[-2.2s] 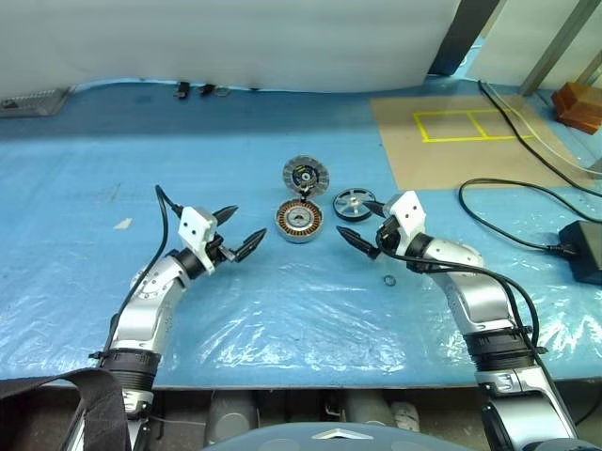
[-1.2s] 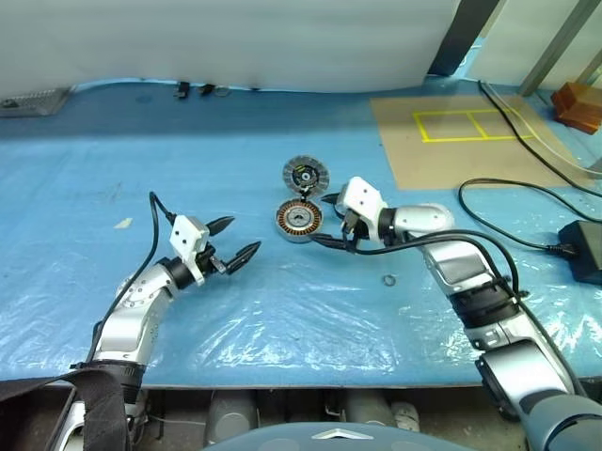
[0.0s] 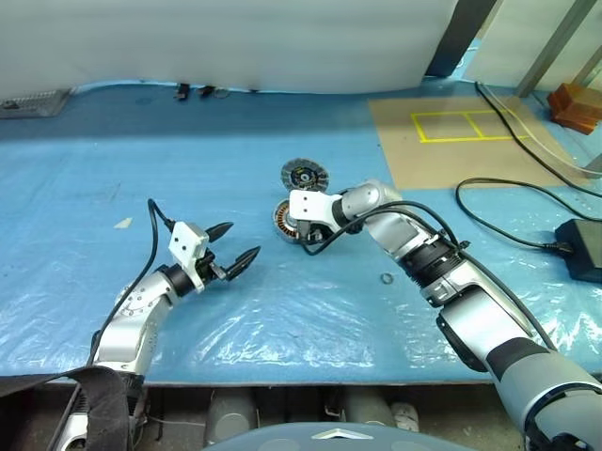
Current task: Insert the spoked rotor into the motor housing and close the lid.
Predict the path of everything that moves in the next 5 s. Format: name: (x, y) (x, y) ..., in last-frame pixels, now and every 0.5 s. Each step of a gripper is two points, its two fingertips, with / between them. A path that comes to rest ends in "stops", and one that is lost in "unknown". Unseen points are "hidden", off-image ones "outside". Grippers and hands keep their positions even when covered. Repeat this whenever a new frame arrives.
motor housing with copper coils: (297, 220) (297, 240) (296, 260) stops
round motor lid: (305, 178) (302, 195) (298, 212) stops
small metal ring washer: (388, 280) (388, 280) (388, 280) (388, 280) (388, 280) (388, 280) (388, 280) (383, 278) (368, 272) (354, 267) (332, 258)
left gripper: (233, 223)/(261, 246) (236, 240)/(261, 270) (237, 256)/(261, 289) (239, 256)/(262, 288) (245, 252)/(266, 285) (250, 250)/(270, 284) stops
right gripper: (299, 210)/(295, 241) (300, 231)/(296, 261) (300, 251)/(297, 281) (298, 252)/(291, 296) (328, 223)/(312, 261) (361, 217)/(339, 248) (388, 248)/(365, 276) (389, 266)/(368, 291) (372, 263)/(357, 282) (354, 259)/(347, 273) (331, 251)/(326, 263)

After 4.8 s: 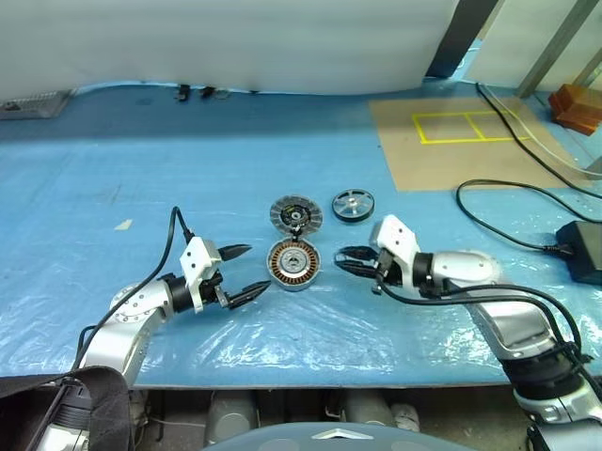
small metal ring washer: (340, 257) (321, 259) (302, 260) (291, 260) stops
right gripper: (339, 251)/(334, 262) (319, 252)/(315, 264) (300, 253)/(296, 265) (288, 253)/(286, 266) (291, 252)/(288, 266) (289, 240)/(283, 260) (288, 238)/(281, 252) (287, 254)/(285, 259) (287, 255)/(286, 259) stops

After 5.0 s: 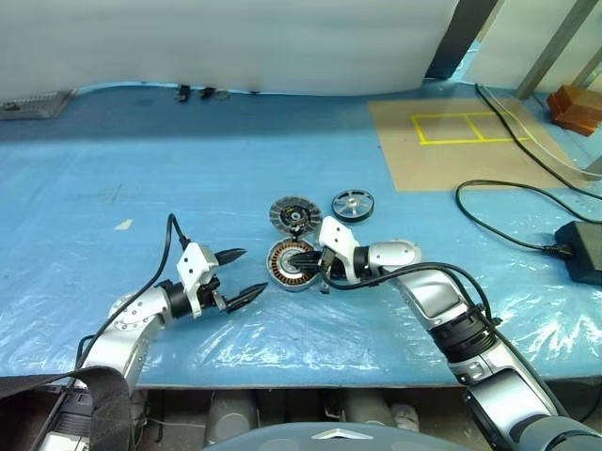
left gripper: (246, 250)/(268, 283) (249, 250)/(270, 283) (250, 250)/(270, 283) (250, 249)/(271, 282) (250, 248)/(271, 282) (251, 247)/(272, 280) (252, 247)/(273, 280) (254, 246)/(274, 280) stops
right gripper: (289, 258)/(288, 262) (285, 258)/(284, 263) (285, 255)/(284, 258) (286, 259)/(285, 264) (286, 259)/(285, 263) (291, 253)/(290, 257) (293, 252)/(292, 256) (322, 251)/(321, 255) (346, 225)/(343, 230) (356, 191)/(345, 203) (358, 191)/(348, 209)

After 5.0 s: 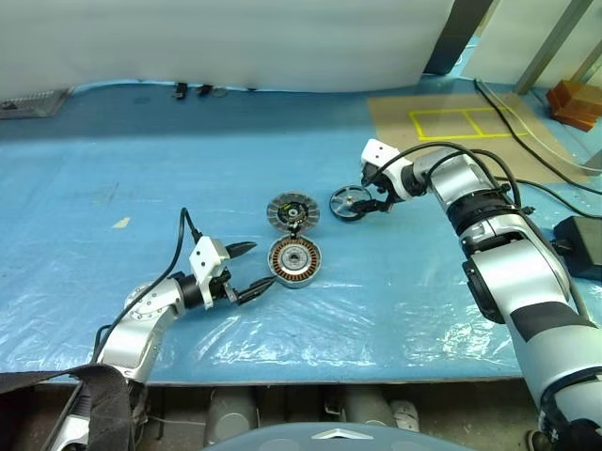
spoked rotor: (351, 203) (352, 202) (353, 204) (353, 202) (359, 206) (361, 214) (322, 232) (301, 247) (302, 249) (304, 251) (296, 254)
left gripper: (257, 243)/(277, 276) (257, 236)/(277, 269) (259, 230)/(281, 264) (259, 230)/(282, 264) (259, 231)/(281, 265) (259, 232)/(280, 266) (259, 235)/(278, 269) (253, 242)/(273, 275) stops
right gripper: (358, 191)/(348, 209) (350, 191)/(340, 208) (351, 197)/(344, 208) (353, 198)/(348, 206) (360, 200)/(356, 210) (365, 205)/(361, 218) (326, 222)/(323, 238) (307, 238)/(302, 249) (308, 240)/(303, 252) (309, 242)/(305, 255) (312, 238)/(307, 249)

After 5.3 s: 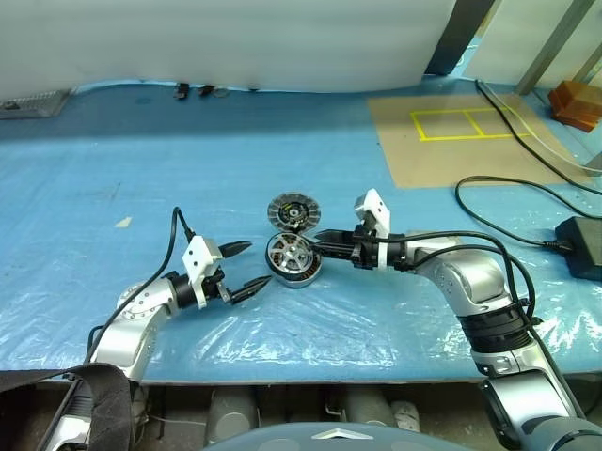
right gripper: (314, 236)/(309, 246) (306, 234)/(300, 248) (299, 235)/(292, 251) (295, 235)/(288, 253) (291, 234)/(285, 254) (289, 234)/(282, 255) (288, 239)/(284, 253) (288, 242)/(285, 252) (291, 240)/(289, 248) (297, 236)/(296, 246) (294, 241)/(293, 250)

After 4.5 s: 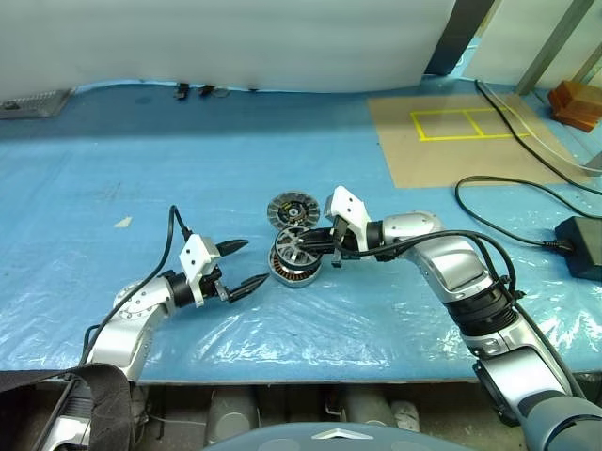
round motor lid: (293, 211) (293, 211) (293, 211) (293, 212) (293, 212) (293, 212) (295, 212) (294, 213) (291, 239) (291, 256) (292, 254)
right gripper: (297, 236)/(296, 246) (294, 241)/(293, 250) (293, 242)/(292, 252) (295, 237)/(293, 248) (292, 242)/(291, 249) (305, 239)/(305, 243) (314, 218)/(314, 221) (305, 198)/(305, 202) (292, 225)/(291, 229) (287, 243)/(284, 253) (287, 239)/(281, 257)

